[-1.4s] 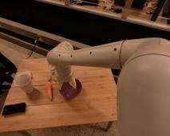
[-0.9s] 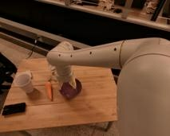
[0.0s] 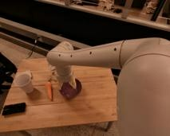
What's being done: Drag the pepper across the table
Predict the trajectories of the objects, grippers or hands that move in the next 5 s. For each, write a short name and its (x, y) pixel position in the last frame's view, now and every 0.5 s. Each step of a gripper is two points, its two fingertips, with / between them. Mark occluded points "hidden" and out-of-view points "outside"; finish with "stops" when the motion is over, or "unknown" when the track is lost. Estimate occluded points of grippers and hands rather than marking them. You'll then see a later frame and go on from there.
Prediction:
robot's right gripper: (60, 89)/(76, 88) (60, 89)/(76, 88) (60, 89)/(76, 88) (60, 89)/(76, 88) (60, 89)/(76, 88) (60, 89)/(76, 88) (56, 92)/(72, 88) (49, 94)/(66, 88) (43, 95)/(60, 88) (40, 96)/(56, 88) (40, 95)/(55, 88)

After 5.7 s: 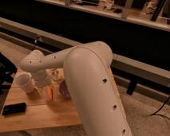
orange pepper: (49, 90) (49, 90) (49, 90) (49, 90) (49, 90) (49, 90) (49, 90) (50, 91) (50, 91) (50, 92) (52, 94)
robot's right gripper: (41, 97)/(56, 90) (42, 98)/(57, 91) (44, 98)/(56, 92) (45, 98)/(56, 93) (44, 98)/(55, 93) (44, 99)/(55, 93) (46, 99)/(57, 94) (47, 99)/(58, 94) (52, 98)/(55, 96) (52, 98)/(55, 96) (55, 100)/(58, 98)

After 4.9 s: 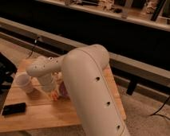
orange pepper: (52, 93) (53, 97) (54, 101) (55, 103) (57, 106) (57, 109) (56, 112) (54, 116) (54, 118) (53, 120) (55, 121)
robot's right gripper: (54, 99)/(58, 97) (56, 103)/(59, 101) (56, 106)/(59, 103) (58, 108)/(60, 106) (59, 111)/(61, 108) (60, 113)/(62, 110) (59, 115)/(61, 112) (57, 119)/(58, 115) (55, 122)/(56, 118) (55, 123)/(56, 119) (58, 124)/(58, 120)

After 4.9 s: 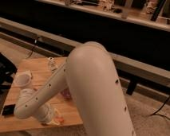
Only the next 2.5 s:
orange pepper: (55, 120) (55, 121) (56, 121) (58, 121) stops
robot's right gripper: (58, 124)/(58, 119) (58, 126)/(58, 122) (57, 127)/(58, 123) (61, 125)/(61, 121) (63, 127)/(63, 123) (63, 127)/(63, 123)

